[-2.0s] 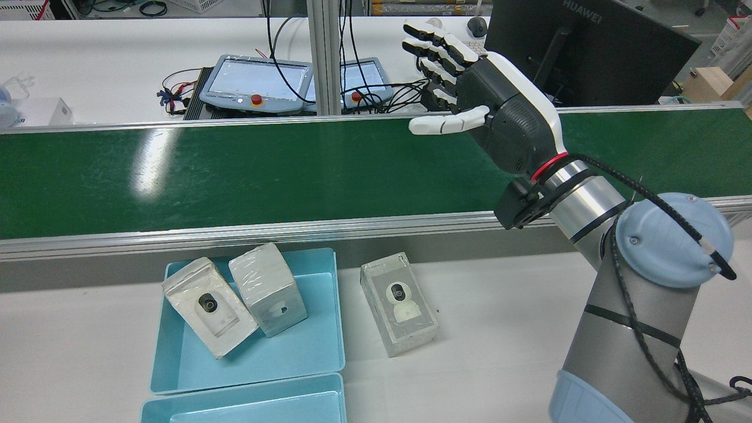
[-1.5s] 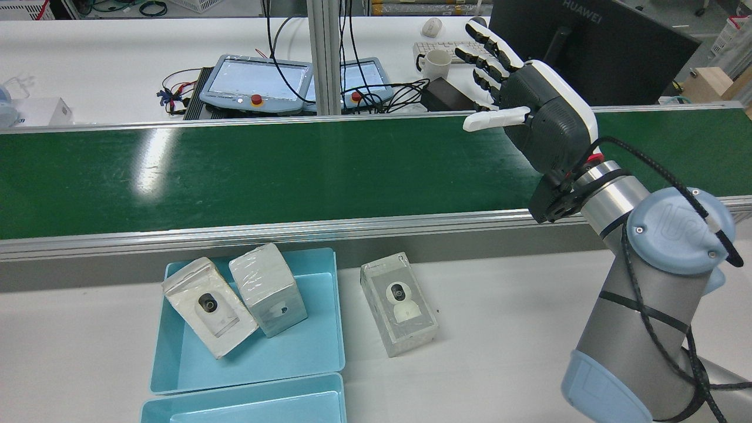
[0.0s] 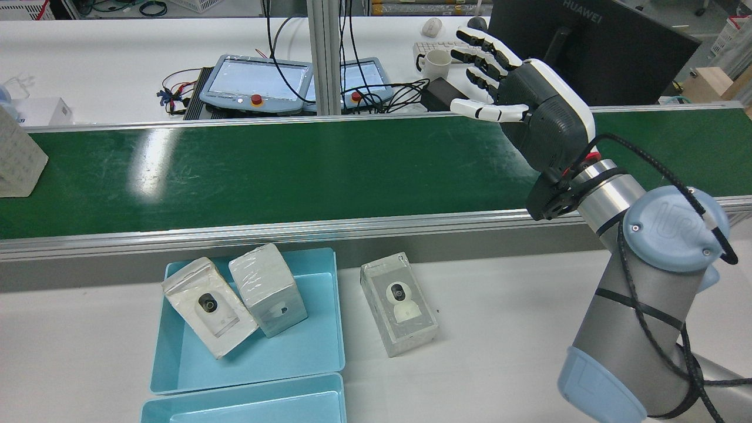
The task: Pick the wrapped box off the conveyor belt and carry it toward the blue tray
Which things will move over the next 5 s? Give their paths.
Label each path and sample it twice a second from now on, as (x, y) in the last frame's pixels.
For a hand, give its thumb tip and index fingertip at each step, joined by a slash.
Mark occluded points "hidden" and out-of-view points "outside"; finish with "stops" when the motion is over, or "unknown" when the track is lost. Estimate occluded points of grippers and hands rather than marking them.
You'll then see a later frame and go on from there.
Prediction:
plastic-wrapped white box: (2, 147) (15, 142) (33, 141) (51, 140) (70, 139) (93, 137) (118, 137) (141, 135) (165, 134) (188, 133) (210, 132)
black and white robot hand: (451, 106)/(456, 33) (450, 111)/(454, 37) (448, 112)/(451, 43) (445, 114)/(448, 47) (442, 119)/(444, 52) (439, 122)/(442, 56) (438, 125)/(440, 60) (436, 126)/(438, 57) (429, 125)/(430, 57) (420, 122)/(421, 57) (419, 118)/(421, 54)

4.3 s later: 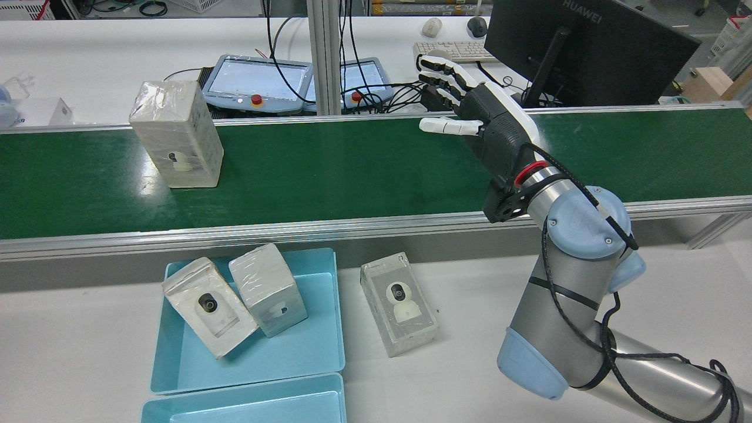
plastic-wrapped white box: (177, 134) (201, 133) (222, 132) (243, 131) (265, 130) (288, 130) (310, 128) (333, 127) (357, 127) (375, 129) (385, 134)
black and white robot hand: (421, 125)/(421, 60) (418, 119)/(421, 54) (420, 116)/(421, 54) (421, 115)/(422, 54) (415, 124)/(421, 56) (412, 132)/(421, 59) (406, 130)/(417, 61) (402, 129)/(413, 63) (400, 130)/(410, 66) (400, 129)/(409, 70) (404, 124)/(410, 77)

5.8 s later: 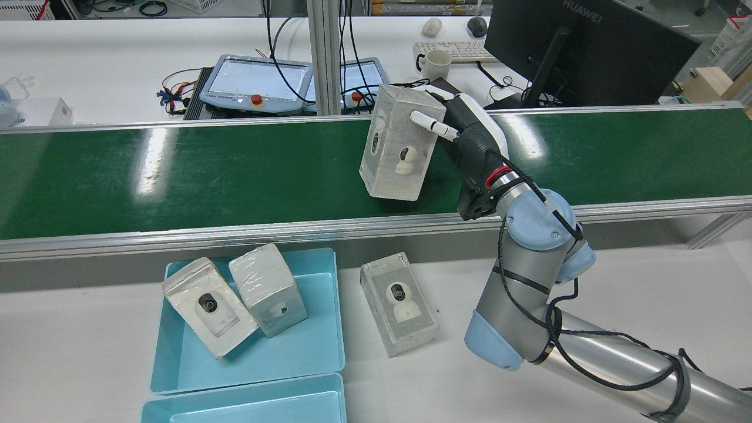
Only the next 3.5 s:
plastic-wrapped white box: (401, 141) (374, 142) (304, 209) (260, 292) (254, 342) (260, 361) (263, 386) (265, 411)
black and white robot hand: (411, 115)/(411, 89) (388, 115)/(382, 82) (317, 182)/(306, 134) (270, 288)/(254, 207) (243, 360)/(221, 248) (223, 379)/(195, 259) (207, 399)/(174, 282) (192, 418)/(153, 304)

